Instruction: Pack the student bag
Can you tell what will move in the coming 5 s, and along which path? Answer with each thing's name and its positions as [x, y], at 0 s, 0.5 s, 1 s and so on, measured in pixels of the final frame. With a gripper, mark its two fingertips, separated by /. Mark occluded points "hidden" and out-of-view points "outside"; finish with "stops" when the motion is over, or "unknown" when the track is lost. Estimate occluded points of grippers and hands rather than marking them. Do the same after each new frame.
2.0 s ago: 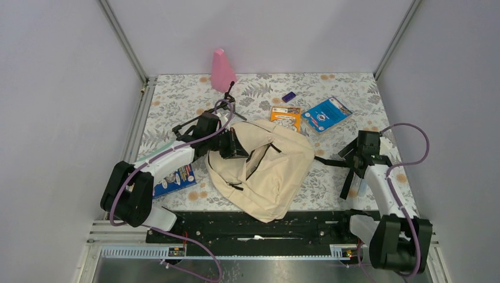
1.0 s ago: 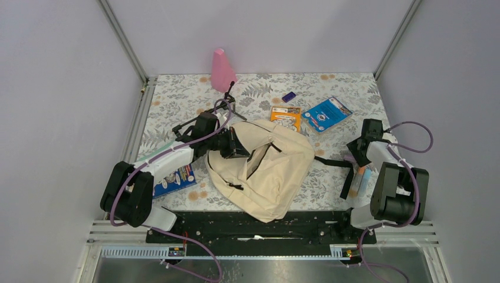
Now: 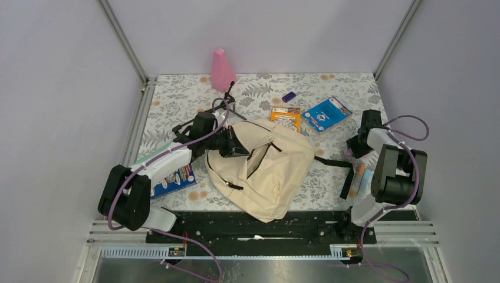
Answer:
pink highlighter: [355, 155] [352, 156] [349, 157] [338, 154] [319, 148] [301, 143] [270, 149] [252, 162] [251, 166] [253, 168] [257, 169]
robot's left gripper: [249, 153]/[249, 153] [250, 150]/[250, 150] [250, 150]/[250, 150] [242, 153]/[248, 151] [237, 158]/[248, 158] [244, 164]/[245, 164] [248, 160]/[249, 160] stops
robot's right gripper: [350, 149]/[354, 155] [346, 152]/[348, 155] [341, 157]/[348, 164] [342, 159]/[346, 162] [341, 146]/[346, 149] [305, 152]/[309, 154] [261, 162]/[265, 163] [248, 176]/[252, 178] [244, 174]/[247, 177] [246, 173]/[249, 177] [252, 168]/[255, 173]

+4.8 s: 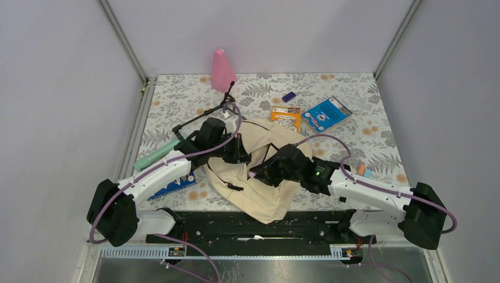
orange highlighter: [357, 179] [357, 179] [357, 179] [357, 179] [357, 179] [357, 179] [357, 179] [356, 178] [354, 175] [337, 164] [303, 148]
robot's right gripper: [251, 170]/[254, 174] [253, 162]/[258, 172] [263, 153]/[273, 164] [313, 141]/[333, 153] [354, 156]/[370, 174] [356, 171]/[366, 189] [352, 172]/[361, 188] [351, 172]/[359, 184] [353, 174]/[356, 178] [348, 160]/[351, 163] [300, 150]/[304, 151]

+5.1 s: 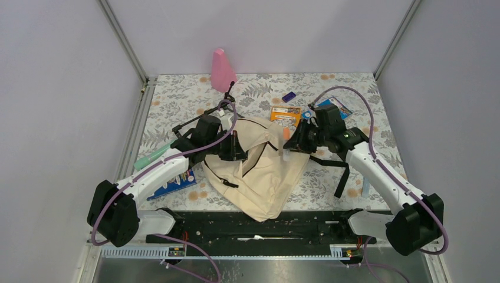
orange highlighter: [287, 144] [260, 160] [248, 166] [249, 165] [251, 165] [252, 163] hidden hidden hidden hidden hidden
robot's right gripper: [285, 147]/[288, 148] [257, 165]/[261, 167] [244, 166]/[247, 170] [247, 167]/[249, 171] [250, 164]/[252, 169] [250, 161]/[254, 168] [251, 158]/[256, 168] [235, 160]/[240, 163] [241, 167]/[247, 169] [247, 165]/[254, 166] [297, 145]/[312, 151]

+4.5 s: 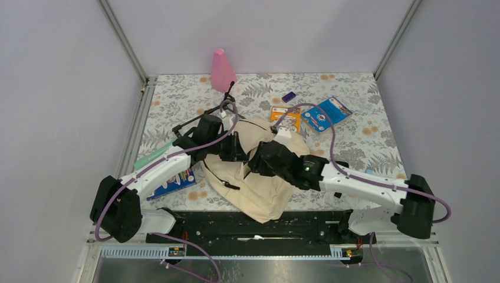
beige backpack: [258, 167] [258, 167] [258, 167] [258, 167] [258, 167] [258, 167] [258, 167] [255, 165] [252, 162] [249, 142] [258, 125]
orange highlighter: hidden hidden hidden hidden hidden hidden hidden hidden hidden [259, 134] [268, 108]
light blue highlighter: [366, 184] [366, 184] [366, 184] [366, 184] [366, 184] [360, 181] [354, 178] [355, 176] [356, 173] [357, 171] [353, 168]
robot's left gripper: [248, 159]/[249, 159] [248, 159]/[249, 159] [248, 159]/[248, 159] [247, 159]/[247, 159] [247, 158]/[247, 158] [247, 158]/[247, 158] [247, 157]/[247, 157] [246, 156]/[246, 156] [244, 151]/[244, 151] [248, 125]/[248, 125] [258, 101]/[258, 101]
robot's right gripper: [249, 163]/[257, 164] [302, 146]/[319, 152] [351, 162]/[367, 180] [363, 172]/[372, 194] [360, 172]/[371, 190] [345, 171]/[356, 184] [349, 175]/[353, 180] [353, 168]/[362, 179] [353, 173]/[359, 180] [355, 171]/[358, 175] [352, 168]/[355, 171]

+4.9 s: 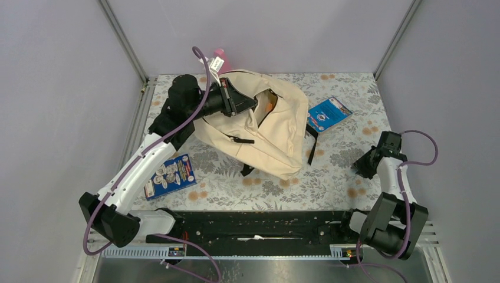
beige backpack: [257, 123] [262, 142] [266, 161] [265, 162] [264, 162] [264, 162] [264, 162] [263, 163] [262, 164] [260, 166] [258, 169]
light blue highlighter: [355, 168] [336, 167] [316, 165] [280, 163] [252, 167] [252, 166] [257, 161] [263, 158] [265, 156] [261, 156] hidden
robot's left gripper: [257, 101]/[257, 101] [257, 145]/[257, 145] [265, 159]/[265, 159] [257, 157]/[257, 157] [255, 159]/[256, 159] [254, 160]/[254, 160] [254, 160]/[254, 160] [253, 160]/[253, 160] [253, 161]/[253, 161] [252, 164]/[252, 164] [248, 166]/[250, 166]
robot's right gripper: [353, 168]/[356, 171] [341, 166]/[344, 169] [312, 171]/[315, 174] [276, 170]/[280, 171] [248, 171]/[251, 173] [247, 170]/[250, 173] [251, 167]/[253, 170] [261, 160]/[264, 163] [263, 155]/[272, 162] [266, 151]/[278, 157] [272, 152]/[279, 152]

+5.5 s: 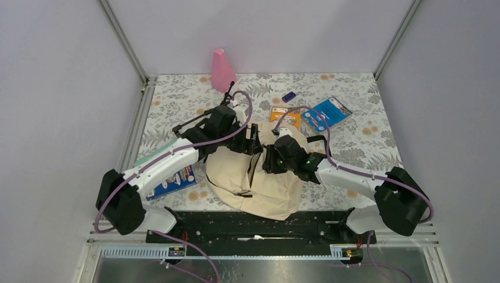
beige backpack: [257, 170] [257, 170] [257, 170] [257, 170] [257, 170] [258, 171] [254, 184] [254, 185] [255, 187] [255, 187] [255, 182]
robot's left gripper: [247, 146]/[262, 150] [243, 153]/[261, 157] [245, 163]/[259, 166] [250, 165]/[256, 167] [251, 166]/[256, 167] [236, 146]/[252, 150] [249, 144]/[264, 144] [254, 153]/[268, 154] [260, 155]/[261, 155] [262, 154]/[262, 154] [259, 147]/[259, 147]
robot's right gripper: [263, 167]/[269, 166] [279, 152]/[291, 152] [270, 150]/[280, 148] [267, 151]/[273, 150] [266, 152]/[266, 152] [267, 147]/[267, 147] [259, 167]/[259, 167] [259, 165]/[259, 165] [260, 166]/[260, 166] [261, 168]/[261, 168] [254, 180]/[254, 180]

